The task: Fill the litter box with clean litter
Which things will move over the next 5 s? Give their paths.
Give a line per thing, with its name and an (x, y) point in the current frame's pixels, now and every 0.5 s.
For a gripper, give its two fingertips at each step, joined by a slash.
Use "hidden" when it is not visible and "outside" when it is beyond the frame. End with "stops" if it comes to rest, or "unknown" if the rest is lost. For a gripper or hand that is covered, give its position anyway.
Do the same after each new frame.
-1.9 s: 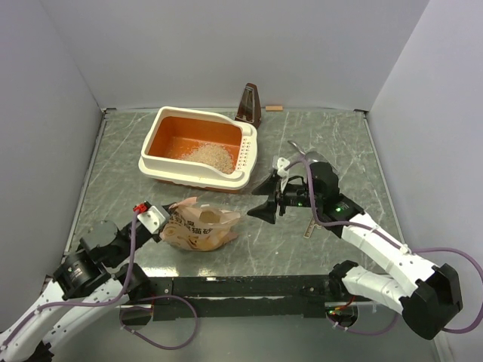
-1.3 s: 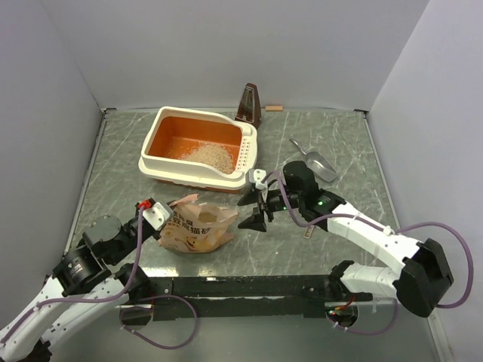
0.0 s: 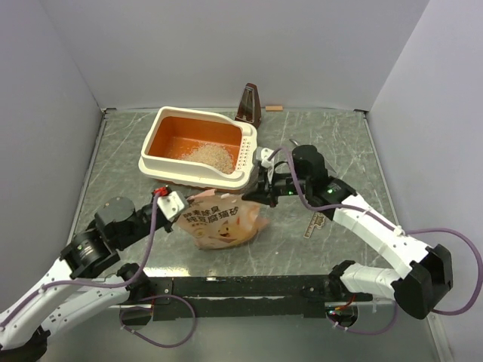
peach cat litter bag: (223, 219) (232, 224) (236, 226) (238, 224) (238, 226) (237, 226) (235, 222) (233, 223) (232, 225) (226, 224) (225, 225)
robot's left gripper: (192, 198)/(192, 198) (192, 188)/(201, 200) (200, 208)/(209, 221) (208, 208)/(217, 218) (201, 208)/(210, 215) (190, 208)/(202, 212) (190, 205)/(203, 209) (209, 211)/(212, 214) (205, 217)/(205, 217) (196, 215)/(197, 216) (196, 215)/(196, 215)
robot's right gripper: (242, 197)/(242, 197) (257, 211)/(257, 211) (266, 211)/(266, 211) (267, 212)/(267, 212) (268, 212)/(268, 212) (268, 213)/(268, 213) (268, 213)/(268, 213) (268, 215)/(268, 215) (266, 219)/(266, 219) (258, 229)/(264, 218) (258, 230)/(263, 221)

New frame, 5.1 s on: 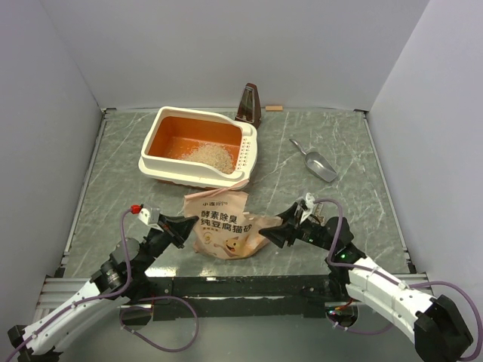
peach cat litter bag: (225, 225) (224, 225) (224, 225) (223, 226) (224, 235) (226, 247) (229, 247) (231, 249) (232, 254) (234, 258) (236, 261)
robot's left gripper: (196, 215)/(196, 215) (196, 215)/(196, 215) (196, 215)/(196, 215) (195, 215)/(195, 216) (189, 224)/(189, 224) (187, 236)/(187, 236) (194, 233)/(200, 233) (210, 236)/(211, 236) (209, 246)/(209, 246) (206, 264)/(206, 264) (204, 270)/(204, 270)
robot's right gripper: (258, 230)/(263, 221) (259, 223)/(262, 214) (258, 221)/(260, 215) (256, 222)/(256, 222) (259, 234)/(259, 234) (262, 252)/(262, 252) (263, 254)/(263, 254) (264, 257)/(264, 257) (268, 261)/(268, 261) (273, 265)/(273, 265) (274, 249)/(280, 247)

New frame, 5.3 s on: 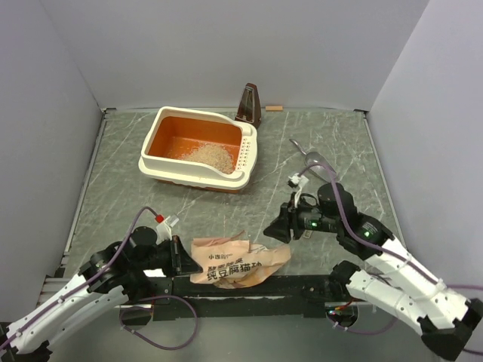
peach cat litter bag: (238, 262) (234, 262) (231, 261) (229, 260) (229, 259) (229, 259) (229, 260) (229, 261) (231, 260) (237, 261) (238, 262)
robot's left gripper: (201, 270)/(201, 270) (199, 267)/(199, 267) (199, 267)/(199, 267) (198, 265)/(198, 265) (198, 264)/(198, 264) (198, 264)/(198, 264) (198, 263)/(198, 263) (190, 256)/(194, 255) (202, 232)/(208, 236) (228, 240)/(231, 250) (242, 248)/(243, 263)
robot's right gripper: (263, 232)/(270, 225) (248, 262)/(251, 246) (245, 277)/(245, 259) (243, 276)/(244, 259) (245, 273)/(246, 255) (244, 274)/(244, 252) (244, 274)/(244, 257) (243, 269)/(243, 269) (244, 268)/(244, 268) (250, 272)/(250, 272) (251, 271)/(251, 271)

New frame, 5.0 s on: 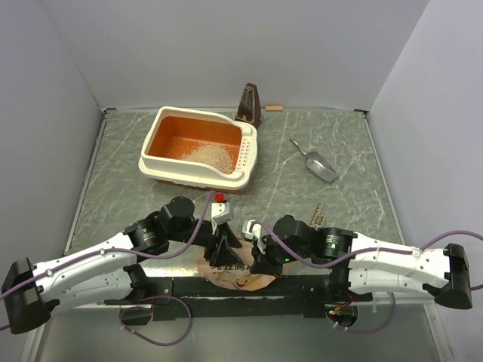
peach cat litter bag: (238, 262) (240, 264) (242, 257) (243, 249) (242, 246) (246, 249) (239, 247) (231, 246) (223, 247) stops
robot's left gripper: (241, 247)/(242, 262) (243, 263)/(243, 278) (242, 260)/(242, 260) (237, 236)/(237, 236) (228, 236)/(228, 236) (232, 238)/(234, 245) (230, 240)/(230, 240) (214, 238)/(214, 238) (208, 240)/(208, 240) stops
robot's right gripper: (251, 272)/(251, 272) (254, 271)/(254, 271) (255, 266)/(255, 266) (254, 239)/(254, 239) (252, 240)/(252, 240) (258, 241)/(258, 241) (259, 239)/(265, 230) (251, 226)/(257, 210) (257, 236)/(256, 217) (249, 236)/(247, 218) (249, 238)/(248, 232)

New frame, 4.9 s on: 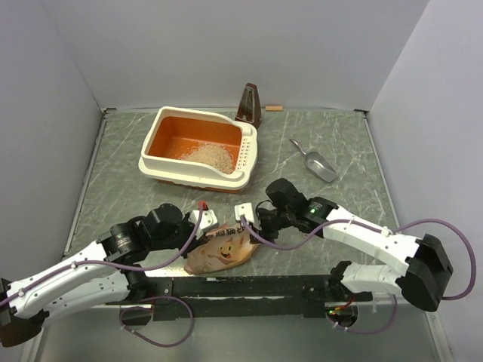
peach cat litter bag: (222, 248) (229, 236) (234, 228) (233, 230) (233, 227) stops
long metal bag clip: hidden (315, 221) (315, 221) (315, 221) (315, 221) (315, 221) (315, 221) (315, 221) (315, 219) (315, 212) (317, 205)
robot's left gripper: (207, 240)/(207, 240) (208, 232)/(208, 232) (215, 208)/(215, 208) (211, 217)/(211, 217) (210, 217)/(210, 217) (209, 218)/(209, 218) (208, 218)/(208, 218) (209, 217)/(209, 217) (208, 217)/(208, 217) (209, 216)/(209, 216) (205, 209)/(209, 215)
robot's right gripper: (250, 242)/(248, 227) (252, 227)/(252, 227) (261, 216)/(261, 216) (259, 217)/(259, 217) (267, 207)/(275, 197) (293, 190)/(312, 191) (315, 216)/(327, 224) (319, 219)/(327, 227) (317, 218)/(325, 225) (318, 213)/(318, 213) (323, 204)/(323, 204)

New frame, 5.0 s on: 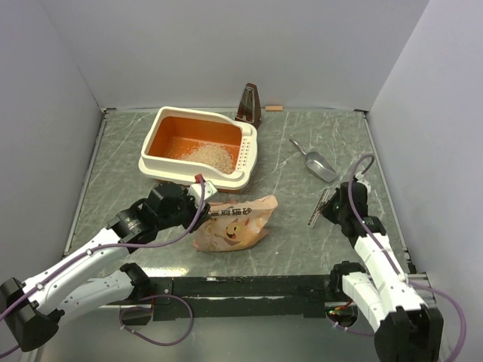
long metal bag clip: (320, 207) (292, 187) (265, 195) (248, 206) (242, 210) (237, 215) (235, 220) (233, 224) (233, 224) (237, 217) (246, 200)
robot's left gripper: (205, 210)/(210, 216) (212, 188)/(218, 196) (227, 194)/(231, 202) (227, 186)/(229, 195) (228, 189)/(228, 190) (228, 195)/(228, 195) (222, 203)/(222, 204) (223, 204)/(223, 205) (222, 203)/(223, 204) (219, 196)/(222, 217) (214, 198)/(224, 215)
robot's right gripper: (322, 208)/(322, 208) (296, 187)/(296, 187) (272, 192)/(272, 192) (253, 209)/(253, 209) (249, 209)/(249, 209) (250, 212)/(257, 194) (247, 218)/(252, 199) (241, 226)/(243, 206) (237, 229)/(238, 211) (243, 217)/(243, 217) (253, 200)/(253, 199)

